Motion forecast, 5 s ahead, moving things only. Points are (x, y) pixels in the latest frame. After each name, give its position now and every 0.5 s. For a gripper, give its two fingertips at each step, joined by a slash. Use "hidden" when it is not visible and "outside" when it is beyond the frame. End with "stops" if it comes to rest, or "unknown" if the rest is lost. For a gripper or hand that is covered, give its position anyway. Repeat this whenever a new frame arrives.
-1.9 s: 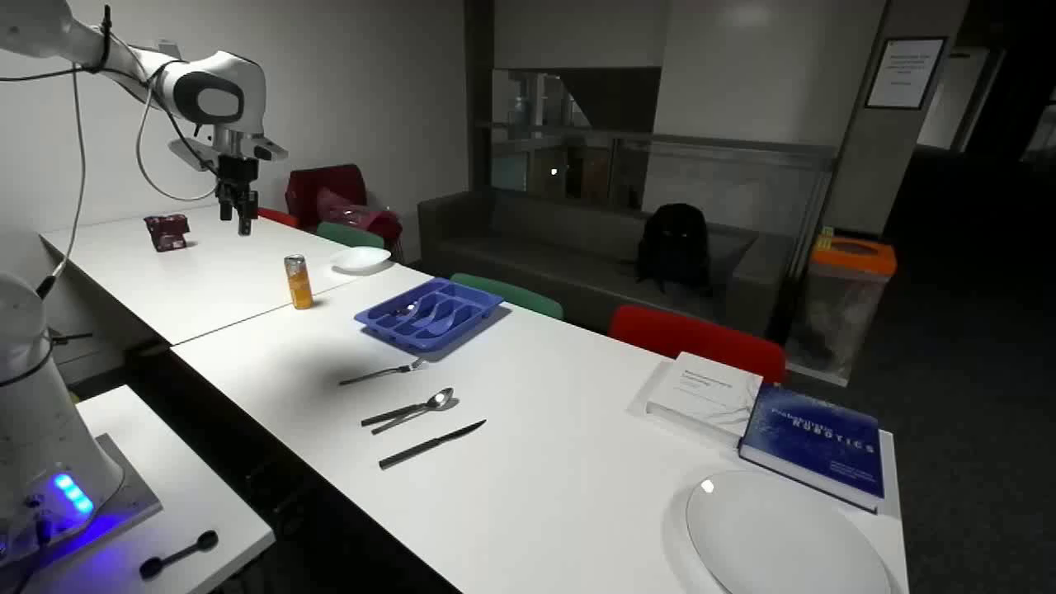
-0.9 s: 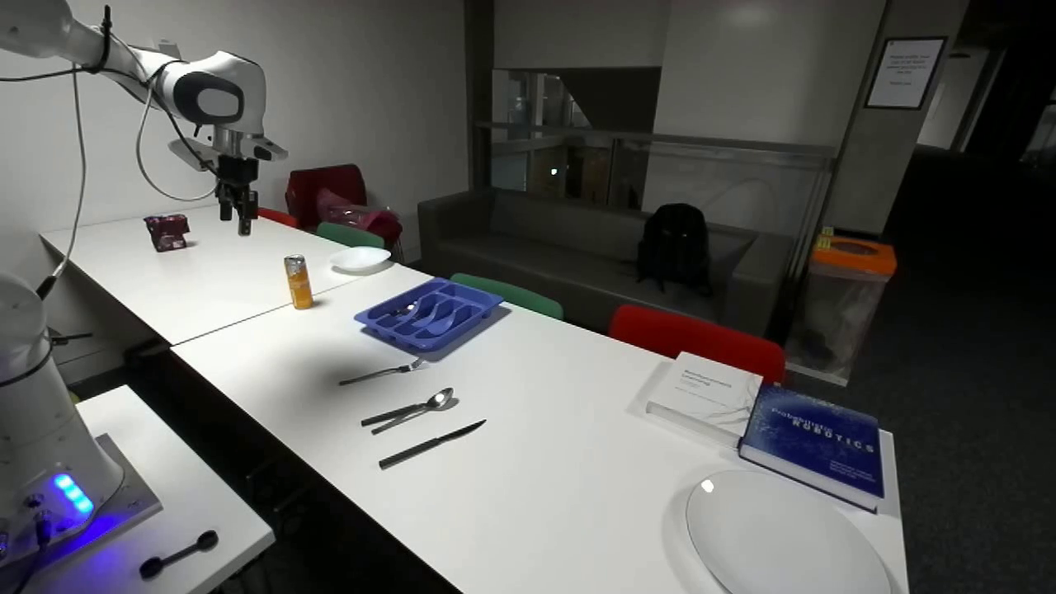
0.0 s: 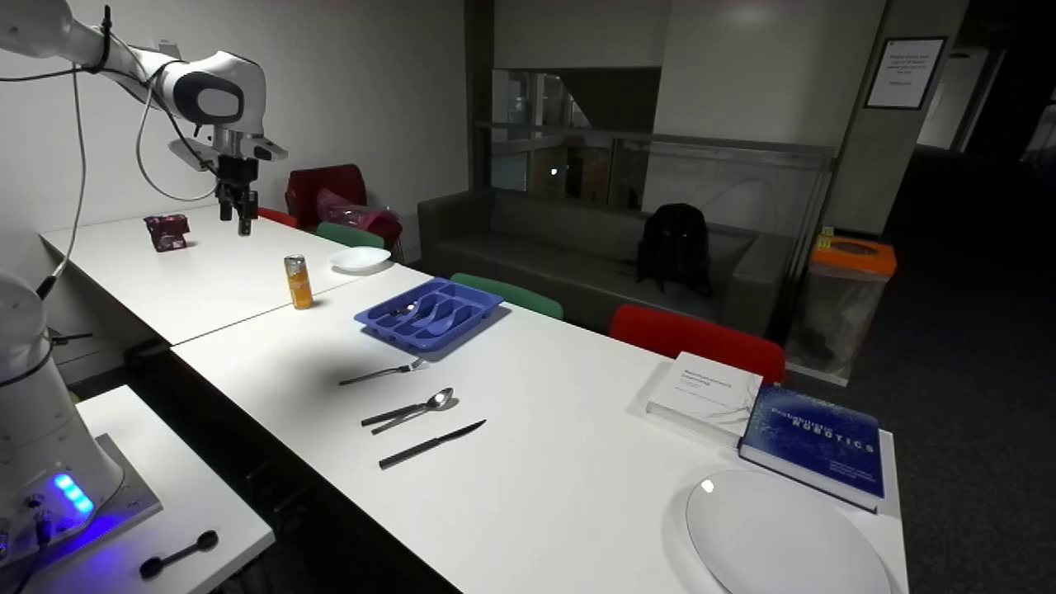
gripper: (246, 236)/(229, 222) (249, 236)/(231, 222) (306, 242)/(293, 225) (351, 280)/(343, 258) (358, 302)/(350, 280) (358, 302)/(350, 280) (370, 308)/(362, 286) (384, 344)/(379, 320) (387, 359)/(384, 336) (387, 363)/(385, 340) (390, 382)/(391, 361)

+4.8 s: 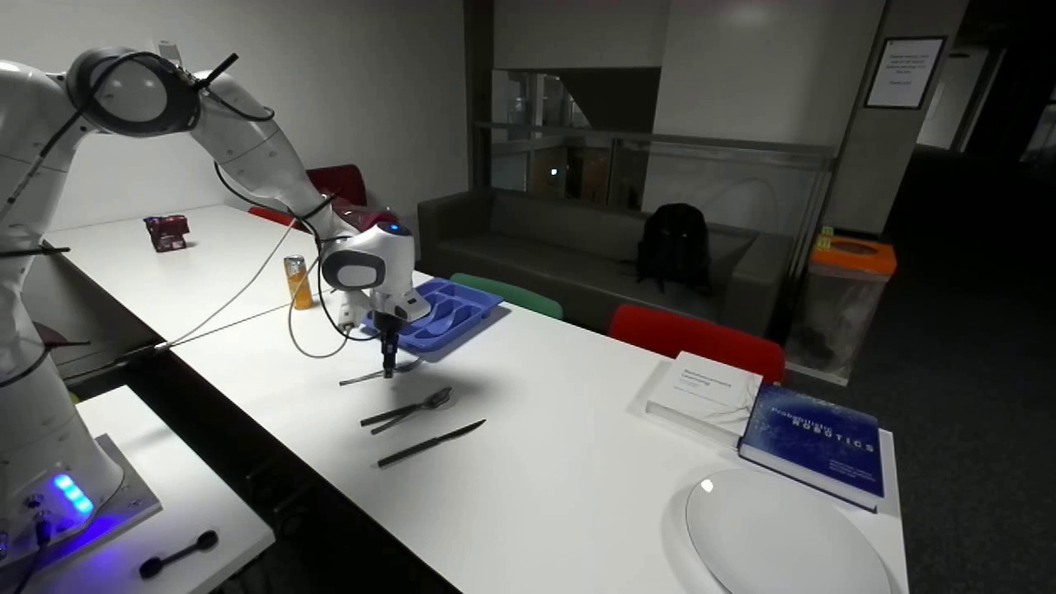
silver fork: (384, 371) (384, 371) (384, 371) (384, 371) (383, 374) (384, 376) (375, 369) (363, 359) (351, 350) (351, 353) (350, 333)
gripper: (389, 378)/(389, 355) (390, 380)/(393, 360) (391, 384)/(392, 366) (387, 386)/(385, 370) (385, 385)/(382, 376) (385, 380)/(384, 379) (384, 380)/(383, 379) (369, 371)/(368, 370) (358, 350)/(358, 349) (358, 355)/(357, 354) (351, 341)/(350, 340)

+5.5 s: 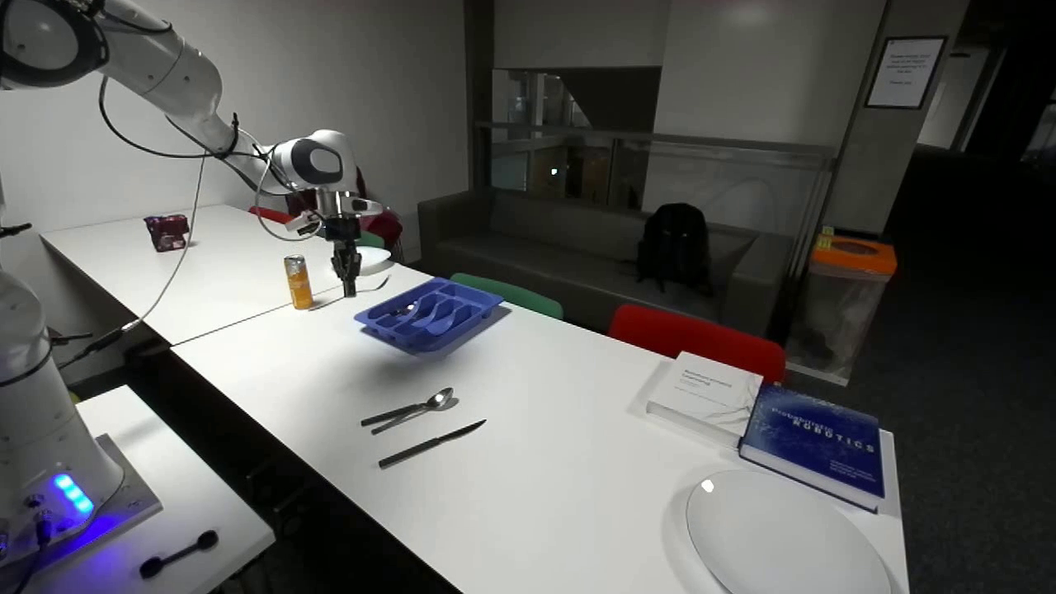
silver fork: (350, 295) (379, 282) (401, 286) (415, 291) (429, 293) (432, 299) (432, 306) stops
gripper: (353, 298)/(352, 298) (386, 283)/(383, 283) (403, 292)/(400, 292) (423, 291)/(421, 291) (437, 291)/(435, 291) (438, 306)/(436, 305) (436, 310)/(434, 310) stops

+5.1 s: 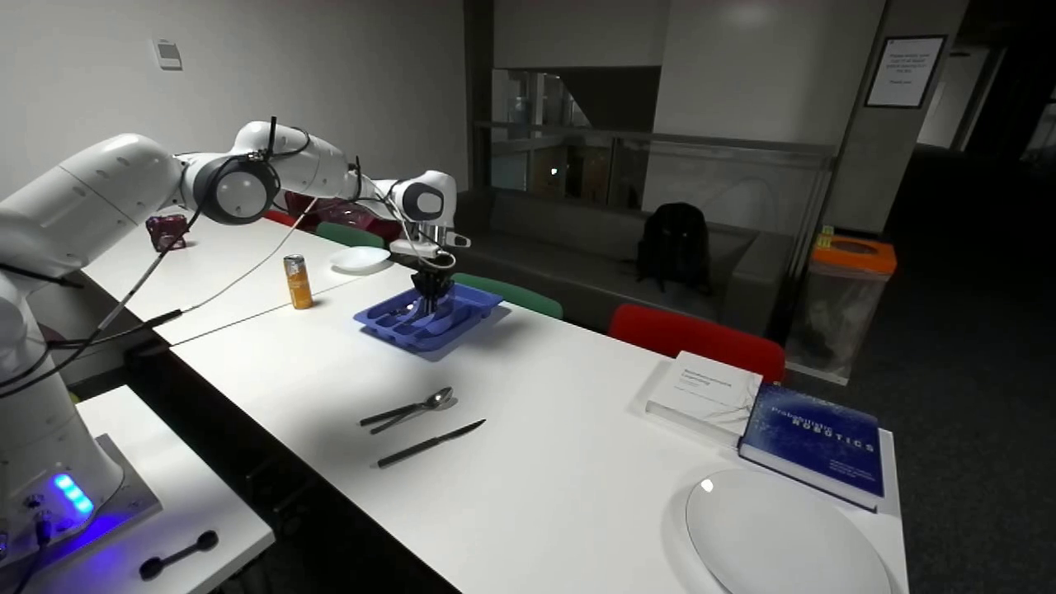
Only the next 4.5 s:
gripper: (432, 314)/(429, 314) (437, 315)/(435, 314) (441, 316)/(439, 316) (441, 318)/(439, 317) (440, 318)/(437, 317) (439, 318)/(437, 317) (440, 317)/(438, 317) (446, 317)/(431, 313) (453, 308)/(427, 303) (451, 285)/(427, 280)

